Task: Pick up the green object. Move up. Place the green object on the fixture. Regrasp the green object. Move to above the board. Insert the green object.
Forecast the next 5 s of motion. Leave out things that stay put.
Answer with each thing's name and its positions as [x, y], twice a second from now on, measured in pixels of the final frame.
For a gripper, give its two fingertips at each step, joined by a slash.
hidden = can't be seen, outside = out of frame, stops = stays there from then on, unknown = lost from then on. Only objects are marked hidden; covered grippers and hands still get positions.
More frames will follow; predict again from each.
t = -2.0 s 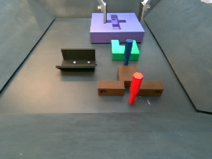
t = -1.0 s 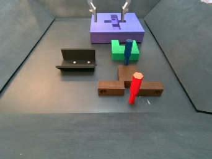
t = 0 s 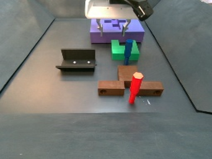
green U-shaped block: [125, 50] [125, 50] [125, 50] [125, 50] [125, 50] [125, 50] [124, 50] [123, 45] [120, 33] [109, 22] [97, 10]
gripper: [101, 35]/[121, 35] [103, 40]/[122, 39] [104, 44]/[123, 44] [104, 45]/[123, 45] [109, 45]/[118, 45] [109, 45]/[117, 45] [109, 45]/[117, 45] [107, 36]/[116, 37] [107, 31]/[117, 31] [96, 19]/[105, 20] [81, 2]/[92, 3]

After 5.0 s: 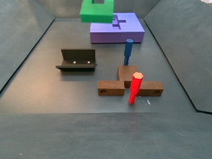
green U-shaped block: [97, 10] [85, 18] [82, 36] [78, 44] [76, 49] [75, 53] [76, 54] stops
gripper: [81, 2]/[92, 3] [69, 5]/[80, 6] [65, 26]/[76, 26] [60, 35]/[71, 34] [53, 31]/[65, 32] [58, 40]/[69, 40] [62, 41]/[73, 41] [61, 42]/[71, 43] [51, 32]/[75, 33] [46, 23]/[72, 27] [44, 23]/[70, 26]

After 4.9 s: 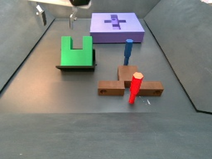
gripper: [44, 23]/[70, 27] [45, 22]/[70, 25] [47, 23]/[72, 24] [50, 29]/[75, 30] [51, 37]/[76, 38] [55, 44]/[79, 44] [53, 45]/[78, 45] [53, 47]/[78, 48] [60, 49]/[71, 49] stops

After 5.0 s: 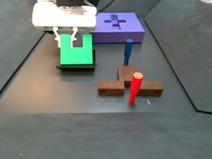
green U-shaped block: [77, 50] [73, 44] [63, 0] hidden hidden hidden hidden [116, 0] [114, 1] [113, 4] [115, 8]
gripper: [60, 48]/[71, 48] [56, 38]/[67, 39] outside outside outside outside outside outside outside outside [103, 6]/[111, 6]

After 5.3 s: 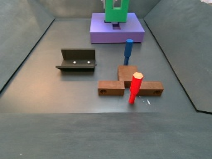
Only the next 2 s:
gripper: [104, 7]/[112, 7] [103, 7]/[111, 7] [103, 7]/[111, 7] [104, 9]/[112, 9] [104, 15]/[112, 15]

